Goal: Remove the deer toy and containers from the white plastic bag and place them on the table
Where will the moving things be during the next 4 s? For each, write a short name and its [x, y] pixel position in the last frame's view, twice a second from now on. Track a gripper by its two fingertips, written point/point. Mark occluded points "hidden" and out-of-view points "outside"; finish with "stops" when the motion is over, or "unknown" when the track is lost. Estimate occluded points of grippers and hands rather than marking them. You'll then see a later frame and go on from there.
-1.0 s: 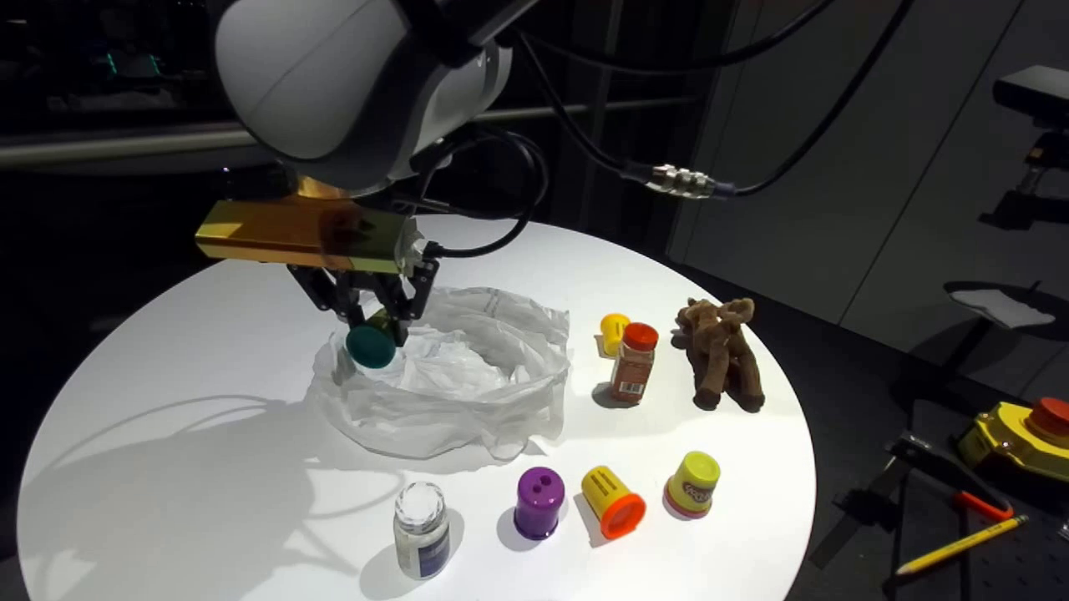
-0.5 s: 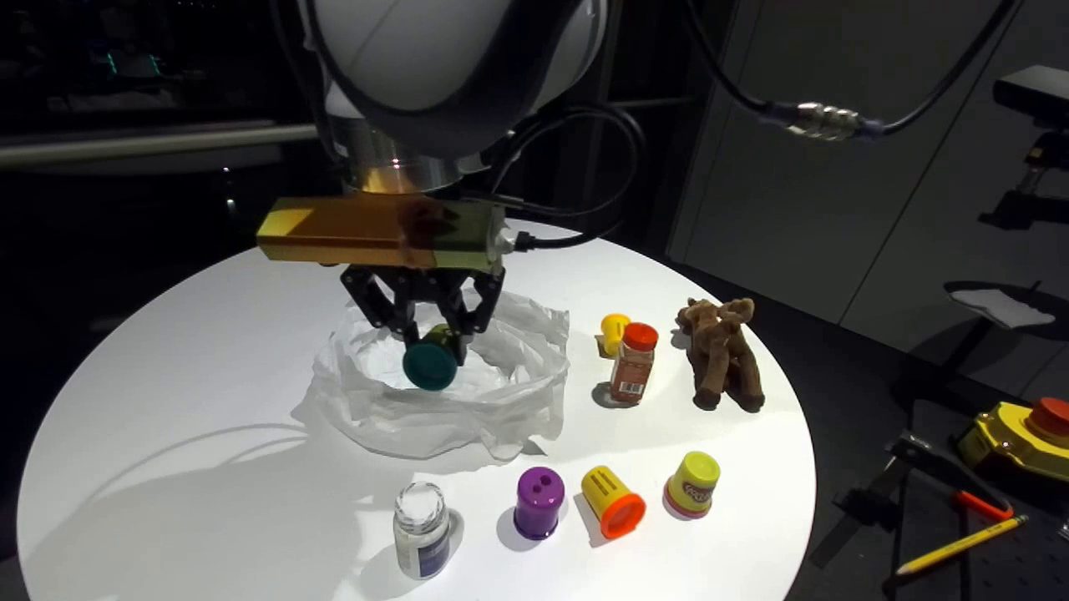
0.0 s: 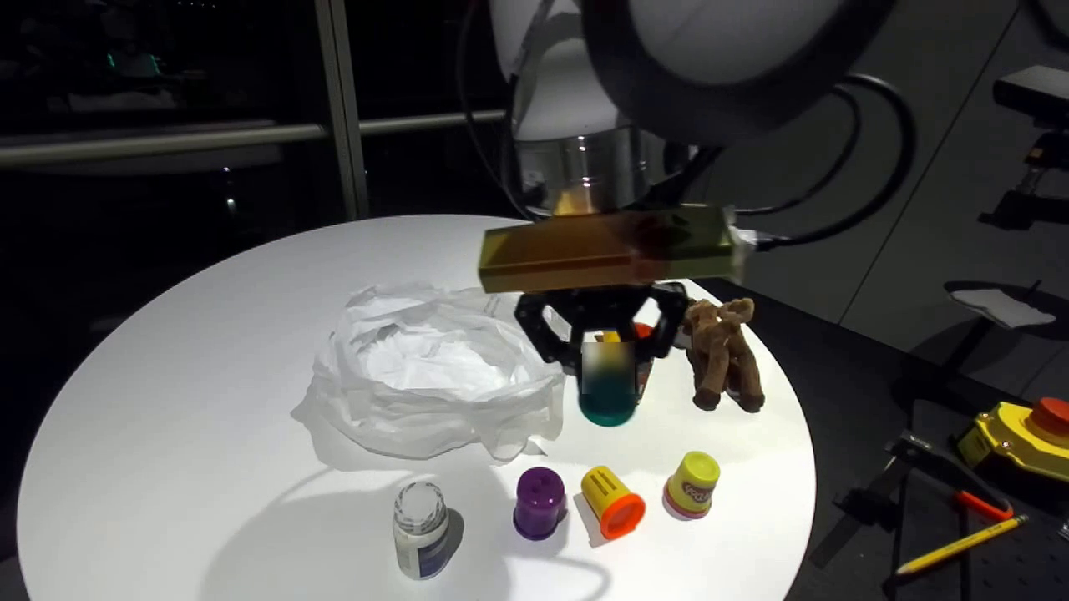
yellow Play-Doh can with teal lid: [608, 384] [771, 442] [738, 395] [703, 385] [673, 419] [668, 433] stops
gripper: [631, 389]/[587, 391] [798, 443]/[752, 449] [754, 393]/[716, 394] [711, 383]/[677, 383] [711, 380]/[652, 379] [694, 386]/[617, 387] [678, 432]/[576, 465] [733, 211]/[648, 259] [748, 6]/[669, 16]

